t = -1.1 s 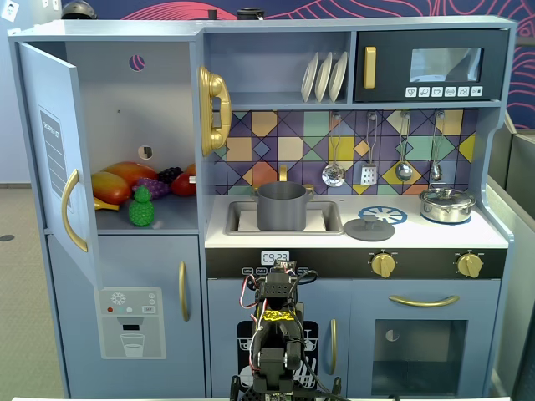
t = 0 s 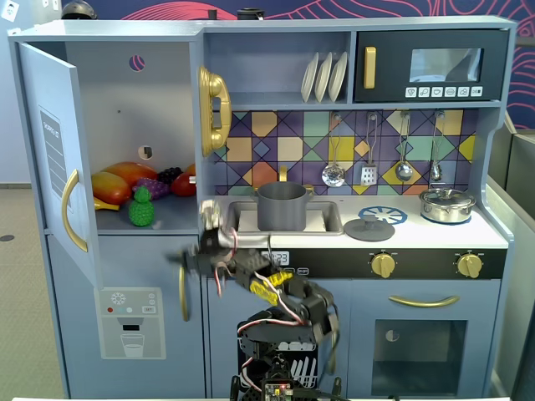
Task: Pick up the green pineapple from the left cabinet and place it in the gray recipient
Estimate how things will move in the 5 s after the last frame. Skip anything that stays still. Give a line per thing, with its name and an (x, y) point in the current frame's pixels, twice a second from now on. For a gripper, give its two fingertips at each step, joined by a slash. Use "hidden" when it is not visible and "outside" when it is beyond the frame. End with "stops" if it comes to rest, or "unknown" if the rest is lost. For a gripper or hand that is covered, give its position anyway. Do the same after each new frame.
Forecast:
green toy pineapple: (141, 208) (141, 208) (141, 208) (141, 208) (141, 208) (141, 207) (152, 197) hidden hidden hidden hidden
robot gripper: (166, 258)/(170, 256) (133, 216)/(139, 215) (120, 216)/(147, 206) (122, 217)/(160, 205) (120, 218)/(163, 205) (121, 213)/(153, 204) (138, 205)/(161, 197) (197, 190)/(220, 185) (264, 175)/(289, 175) (267, 182)/(301, 182) (265, 210)/(291, 210)

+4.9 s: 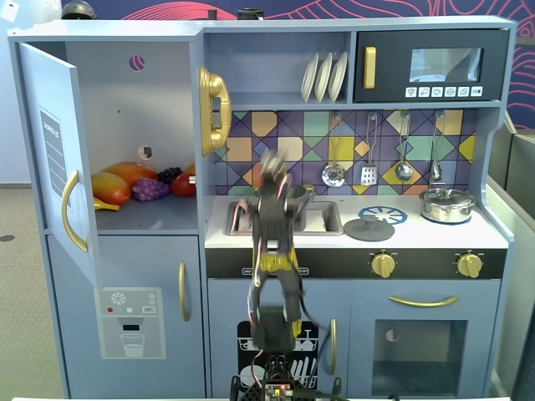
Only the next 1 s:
robot gripper: (262, 195)/(293, 195) (274, 269)/(284, 269) (276, 272)/(280, 272)

